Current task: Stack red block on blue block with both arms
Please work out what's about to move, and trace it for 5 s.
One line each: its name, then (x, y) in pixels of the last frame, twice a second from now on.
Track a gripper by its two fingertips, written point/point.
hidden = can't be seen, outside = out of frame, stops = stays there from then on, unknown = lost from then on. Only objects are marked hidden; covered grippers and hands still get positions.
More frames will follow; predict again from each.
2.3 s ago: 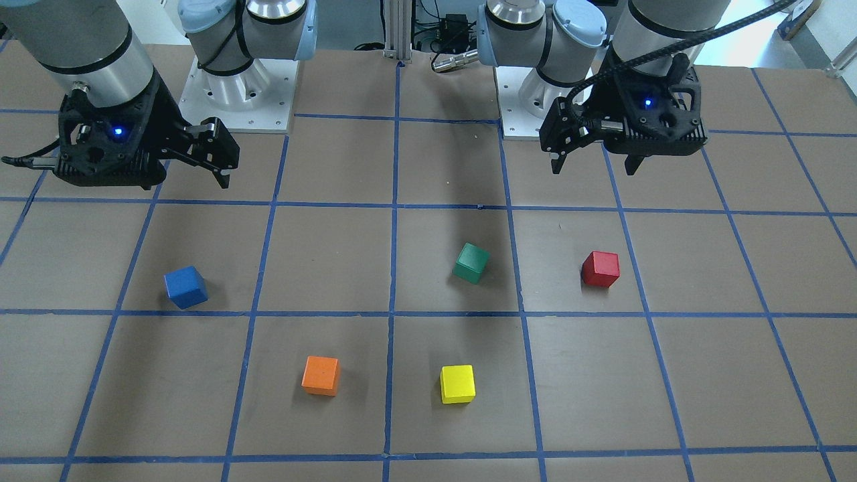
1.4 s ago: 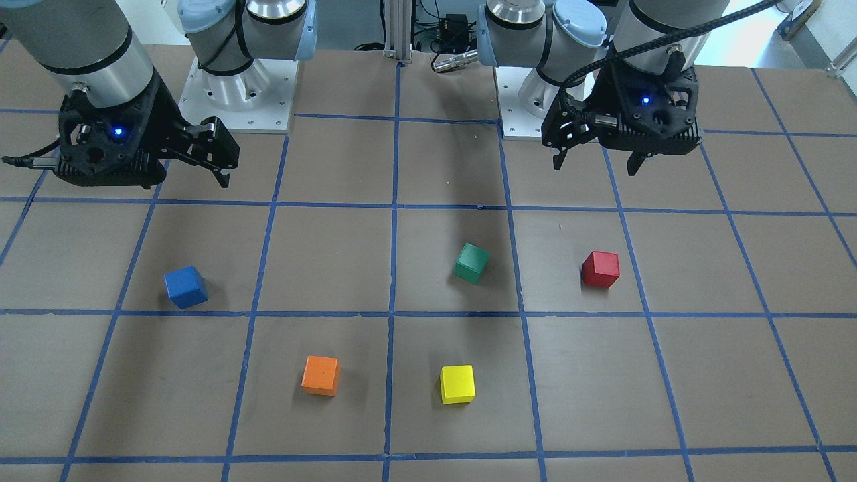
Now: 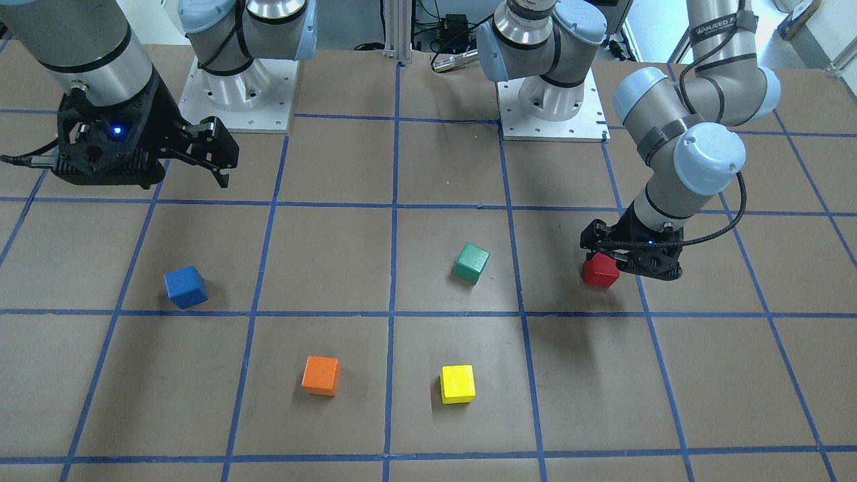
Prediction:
red block: (600, 269) (600, 269) (599, 271) (590, 288) (556, 301) (421, 299) (392, 303) (386, 309) stops
robot's left gripper: (638, 266)/(590, 257) (631, 272)/(587, 263) (624, 278)/(591, 271) (629, 285)/(602, 279) (579, 307)/(548, 304) (438, 307)/(407, 303) (401, 311)/(372, 307) (403, 312)/(373, 308) (443, 315)/(389, 309) (538, 266)/(476, 254) (583, 182)/(518, 170)
robot's right gripper: (224, 183)/(154, 184) (225, 182)/(154, 184) (225, 182)/(154, 184) (224, 183)/(154, 184) (224, 183)/(154, 184) (224, 183)/(153, 184) (224, 182)/(154, 183) (224, 182)/(154, 183) (224, 184)/(154, 185) (237, 209)/(168, 211) (311, 275)/(247, 275)

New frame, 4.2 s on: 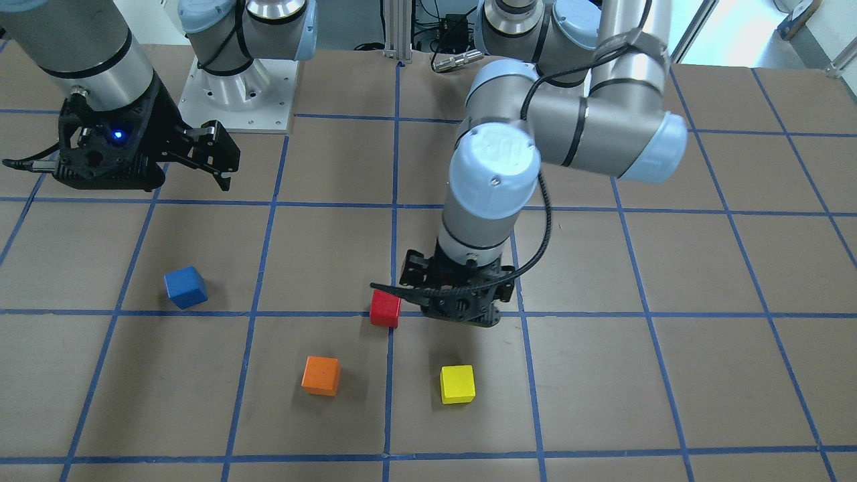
red block: (386, 309) (386, 309) (386, 309) (386, 309) (386, 309) (386, 309) (386, 309) (386, 309) (357, 304) (283, 289) (210, 274)
robot's left gripper: (480, 303)/(423, 294) (565, 226)/(501, 213) (593, 172)/(526, 161) (592, 162)/(526, 152) (591, 176)/(527, 166) (609, 167)/(544, 157) (617, 151)/(550, 142) stops
robot's right gripper: (226, 186)/(156, 187) (263, 243)/(196, 245) (335, 287)/(273, 286) (380, 295)/(324, 295) (402, 306)/(350, 308) (414, 306)/(364, 308) (410, 300)/(364, 301) (404, 306)/(376, 306) (376, 302)/(345, 300) (269, 266)/(235, 267) (194, 245)/(158, 252)

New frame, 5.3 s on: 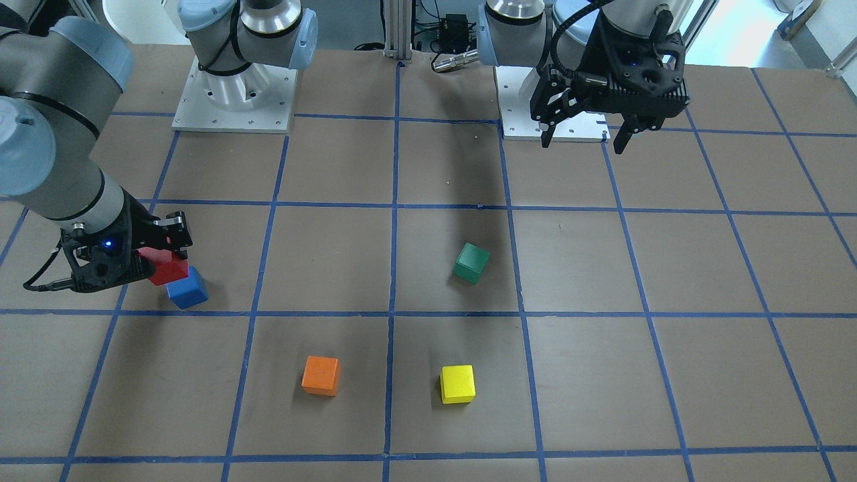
robot's right gripper: (185, 253)/(150, 262) (188, 268)/(155, 278) (186, 270)/(154, 280) (189, 267)/(157, 277) (186, 267)/(155, 277) (190, 266)/(159, 276) (190, 267)/(160, 277) (190, 271)/(160, 280) (194, 269)/(153, 281) (183, 260)/(131, 273) (165, 202)/(97, 208)

